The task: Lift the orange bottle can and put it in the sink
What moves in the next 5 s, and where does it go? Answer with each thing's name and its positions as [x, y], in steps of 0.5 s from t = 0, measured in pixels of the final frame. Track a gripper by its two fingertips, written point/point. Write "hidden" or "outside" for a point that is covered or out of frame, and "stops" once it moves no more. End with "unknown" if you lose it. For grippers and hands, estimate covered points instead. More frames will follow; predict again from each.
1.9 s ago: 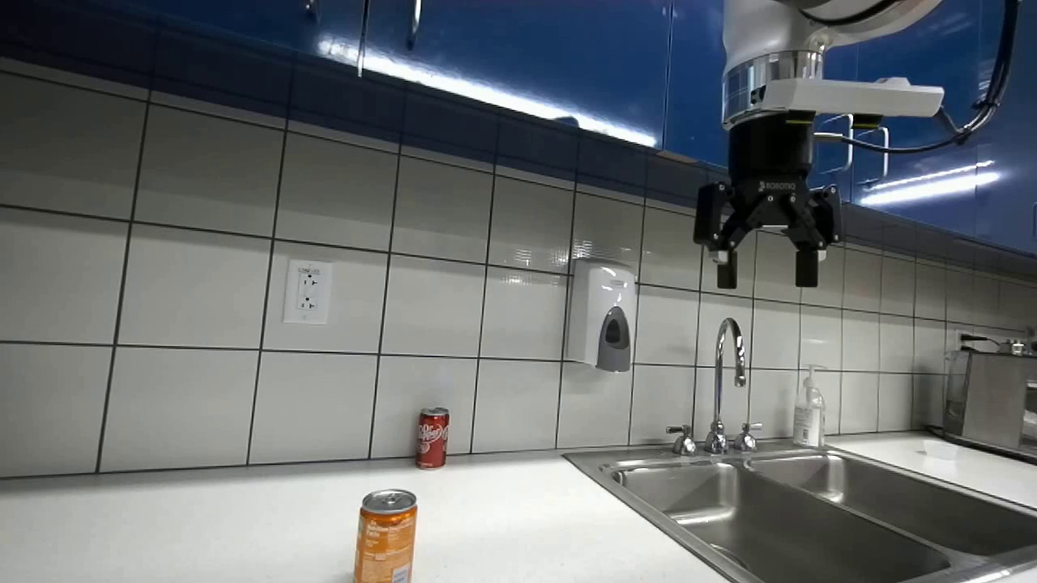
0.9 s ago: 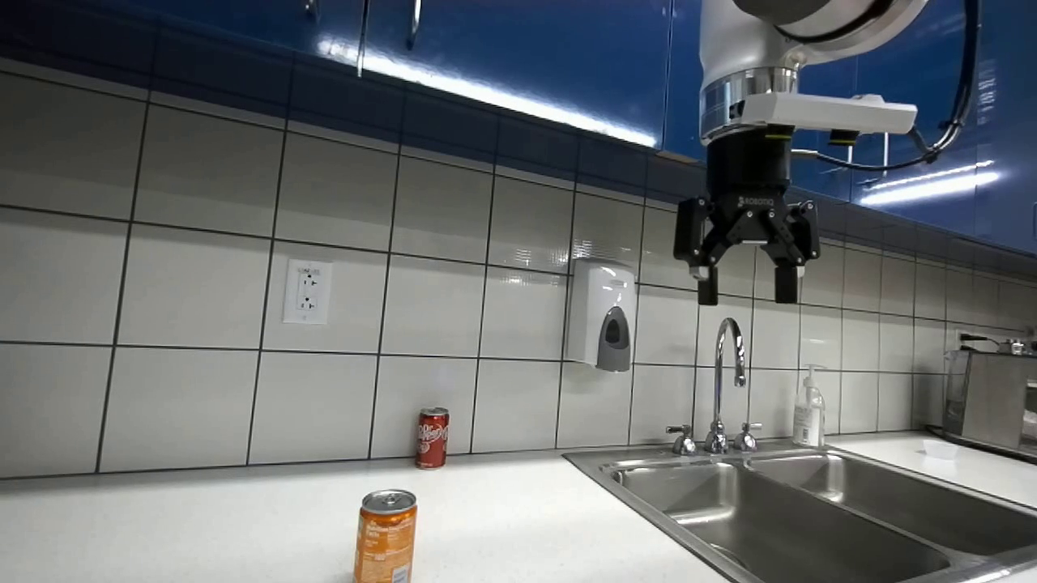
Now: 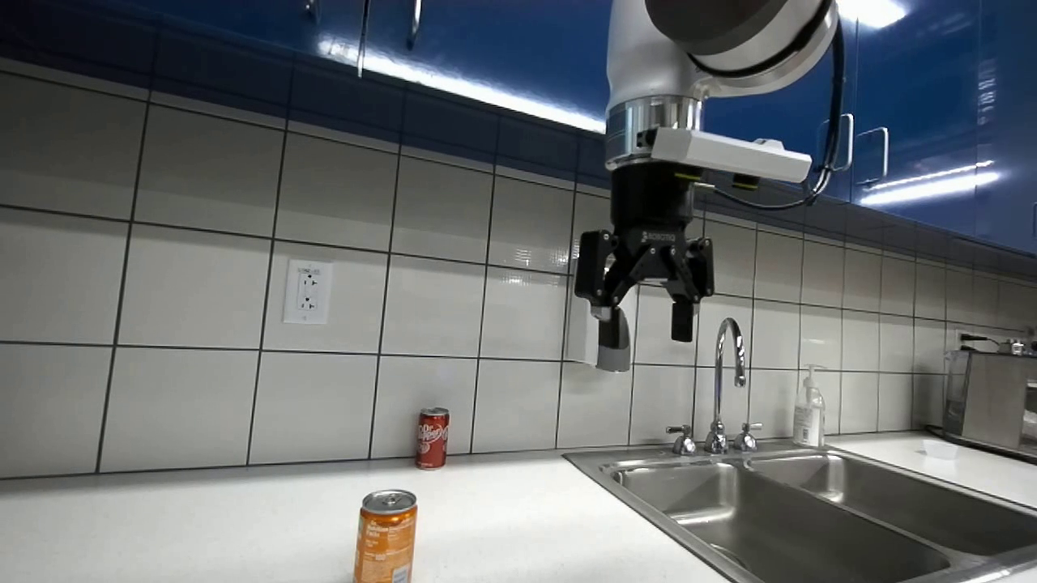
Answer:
orange can: [386, 546] [386, 546] [386, 546] [386, 546] [386, 546] [386, 546] [388, 546] [390, 546] [392, 543] [390, 540] [382, 512]
gripper: [676, 338]/[613, 345] [598, 361]/[531, 367] [513, 393]/[439, 400] [459, 439]/[379, 450] [441, 473]/[359, 489] [444, 501]/[362, 520] [452, 526]/[372, 549] [435, 543]/[354, 568] [424, 544]/[362, 562] [421, 544]/[364, 561] [409, 511]/[351, 526]

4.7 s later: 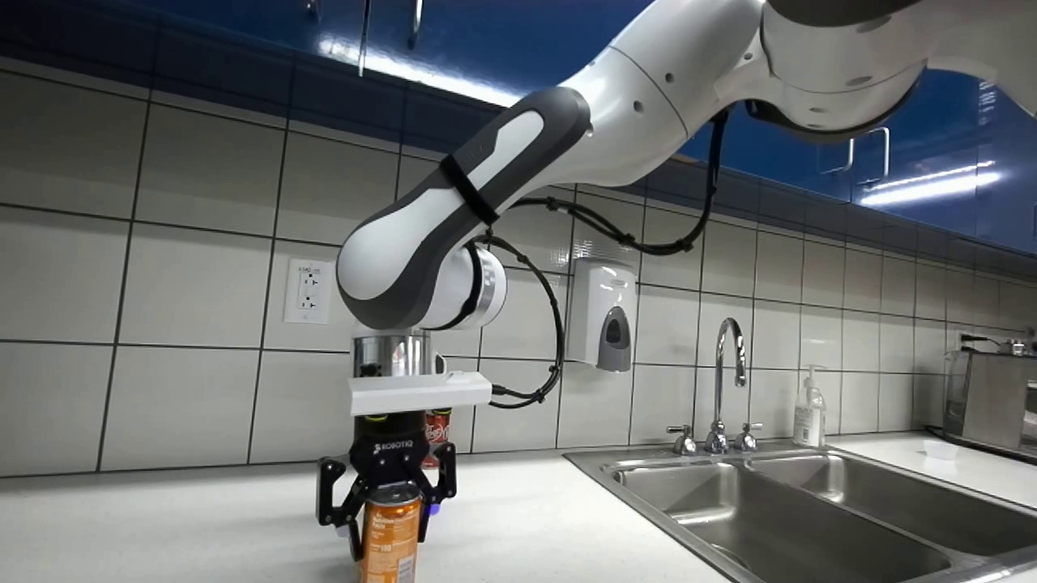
orange can: [389, 539] [391, 500] [443, 469] [522, 461] [613, 454] [702, 443] [750, 430] [790, 423] [796, 442] [802, 482] [806, 515]
gripper: [418, 541]/[361, 558] [414, 496]/[356, 509] [466, 467]/[413, 478] [544, 461]/[496, 470] [636, 455]/[590, 461] [723, 446]/[680, 450] [774, 436]/[733, 437] [810, 424]/[774, 426] [811, 445]/[779, 449] [817, 482]/[786, 488] [821, 514]/[792, 523]

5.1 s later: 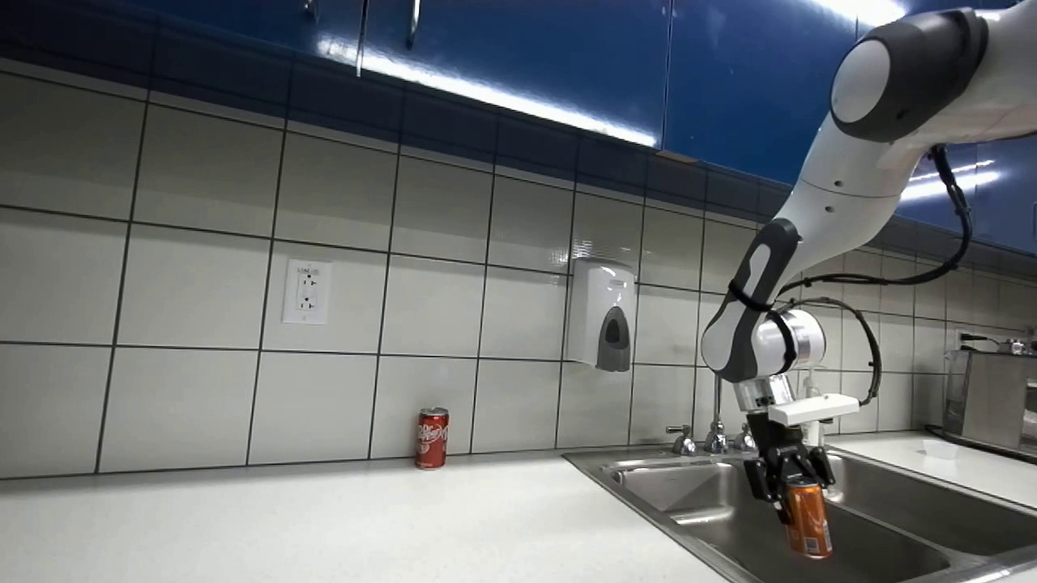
orange can: [807, 520] [798, 547] [791, 559] [794, 564] [797, 570] stops
gripper: [820, 517]/[791, 527] [811, 541]/[783, 552] [801, 551]/[775, 562] [802, 556]/[773, 566] [811, 567]/[780, 574] [814, 573]/[782, 579] [816, 572]/[781, 579] [823, 568]/[778, 576] [808, 537]/[765, 544] [792, 503]/[750, 509] [781, 466]/[741, 474]

